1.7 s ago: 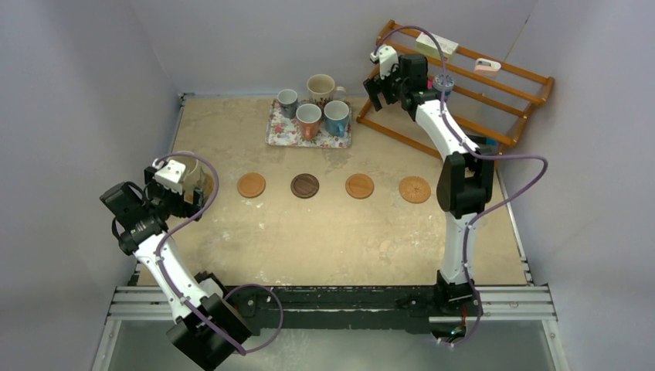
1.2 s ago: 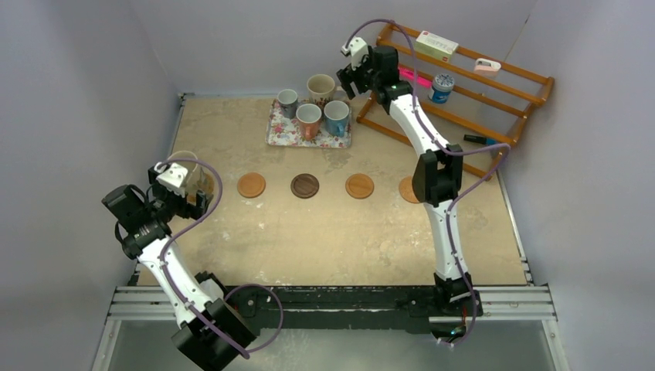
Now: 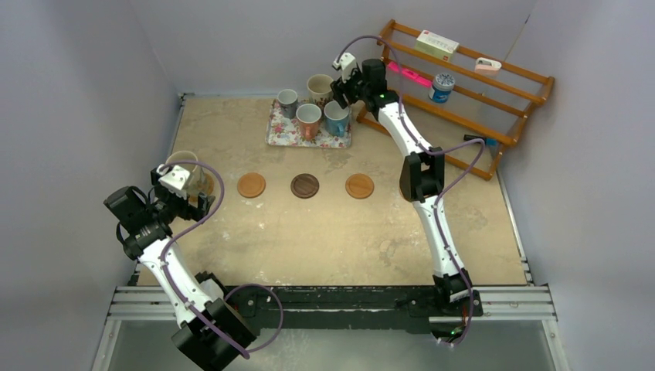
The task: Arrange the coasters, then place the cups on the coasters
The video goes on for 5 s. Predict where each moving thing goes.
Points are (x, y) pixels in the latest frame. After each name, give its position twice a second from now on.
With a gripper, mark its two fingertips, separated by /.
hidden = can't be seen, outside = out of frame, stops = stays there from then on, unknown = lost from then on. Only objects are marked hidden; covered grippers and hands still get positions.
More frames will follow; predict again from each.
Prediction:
tall cream patterned mug: (322, 94) (322, 94) (320, 94) (319, 93) (319, 93) (318, 93) (317, 93) (319, 91) (325, 89) (332, 82) (344, 68)
robot's right gripper: (334, 96)/(347, 84) (333, 95)/(342, 85) (334, 95)/(338, 89) (331, 98)/(338, 90) (328, 99)/(335, 90) (325, 98)/(329, 93) (326, 97)/(329, 94) (327, 92)/(330, 89) (332, 88)/(336, 86) (338, 82)/(342, 80) (349, 62)/(353, 59)

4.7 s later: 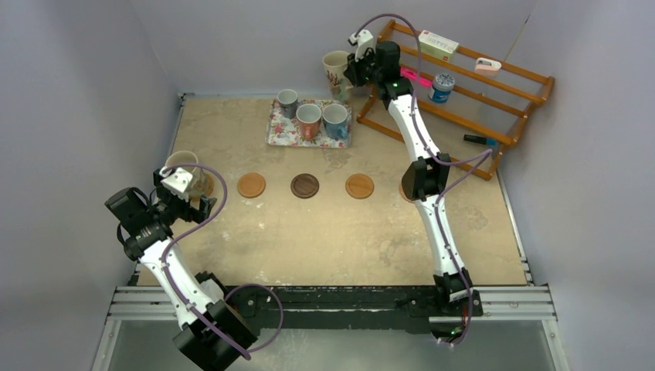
tall cream patterned mug: (339, 75) (348, 62) (376, 82) (381, 114) (386, 135) (384, 145) (384, 149) (385, 149) stops
robot's right gripper: (344, 71)/(348, 69) (356, 56)/(360, 54) (382, 78)/(387, 75) (394, 111)/(398, 108) (396, 131)/(400, 128) (391, 147)/(395, 144) (391, 150)/(396, 145) (390, 151)/(399, 142) (392, 156)/(402, 145) (395, 165)/(403, 154) (398, 160)/(401, 156)

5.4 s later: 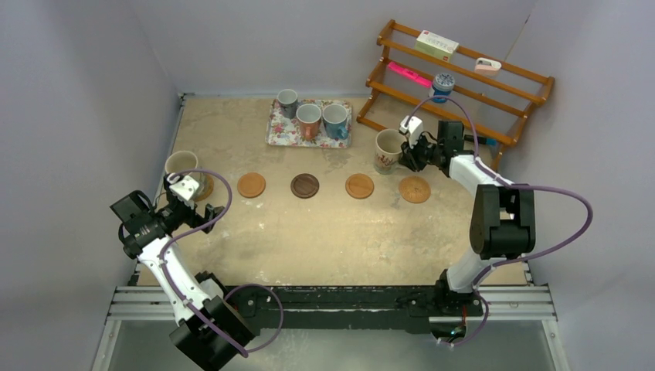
tall cream patterned mug: (389, 152) (397, 143) (411, 140) (418, 158) (423, 170) (423, 172) stops
robot's right gripper: (398, 160)/(401, 157) (399, 158)/(402, 155) (419, 154)/(423, 151) (435, 172)/(439, 169) (432, 181)/(436, 178) (431, 184)/(435, 181) stops

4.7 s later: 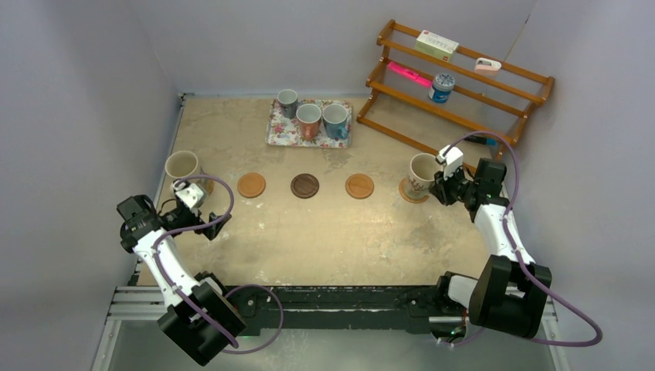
robot's left gripper: (208, 191)/(231, 214) (208, 191)/(231, 214) (208, 191)/(231, 214) (209, 192)/(231, 214) (209, 192)/(232, 215) (210, 193)/(232, 215) (210, 193)/(232, 216) (210, 193)/(232, 216) (204, 189)/(227, 212) (183, 178)/(212, 197) (217, 157)/(241, 176)
robot's right gripper: (430, 187)/(434, 184) (430, 187)/(434, 184) (430, 188)/(434, 185) (430, 187)/(434, 184) (430, 188)/(433, 185) (430, 189)/(434, 185) (425, 190)/(438, 179) (422, 193)/(444, 174) (424, 196)/(448, 175) (423, 202)/(446, 180) (423, 205)/(447, 183)

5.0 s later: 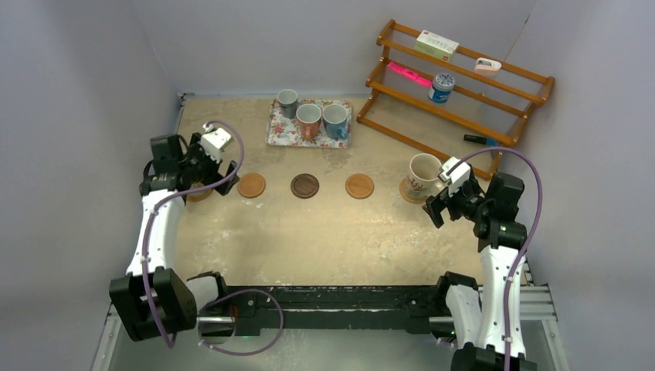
robot's left gripper: (216, 158)/(239, 177) (256, 133)/(280, 152) (289, 125)/(313, 139) (290, 125)/(315, 135) (286, 123)/(310, 132) (285, 122)/(307, 131) (296, 127)/(312, 133) (298, 126)/(310, 131) stops

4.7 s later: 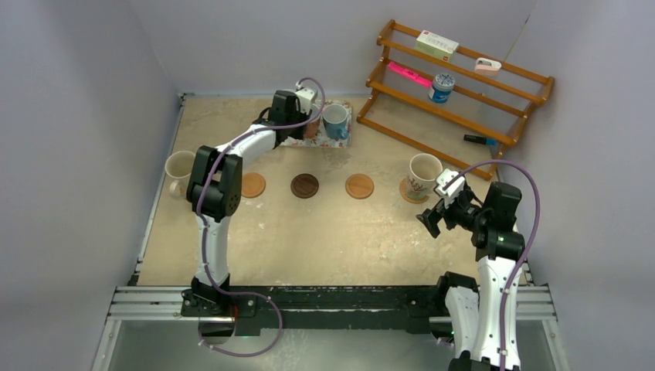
orange mug: (310, 121) (310, 121) (304, 119) (298, 116) (272, 116) (238, 121) (235, 128) (235, 123) (235, 122) (236, 123) (240, 128)
robot's left gripper: (301, 128)/(305, 130) (301, 128)/(305, 130) (291, 123)/(295, 125) (291, 118)/(295, 119) (273, 115)/(277, 117) (231, 128)/(235, 128) (227, 134)/(231, 134) (228, 126)/(231, 127) (224, 130)/(228, 132) (227, 128)/(231, 130) (229, 133)/(232, 135)

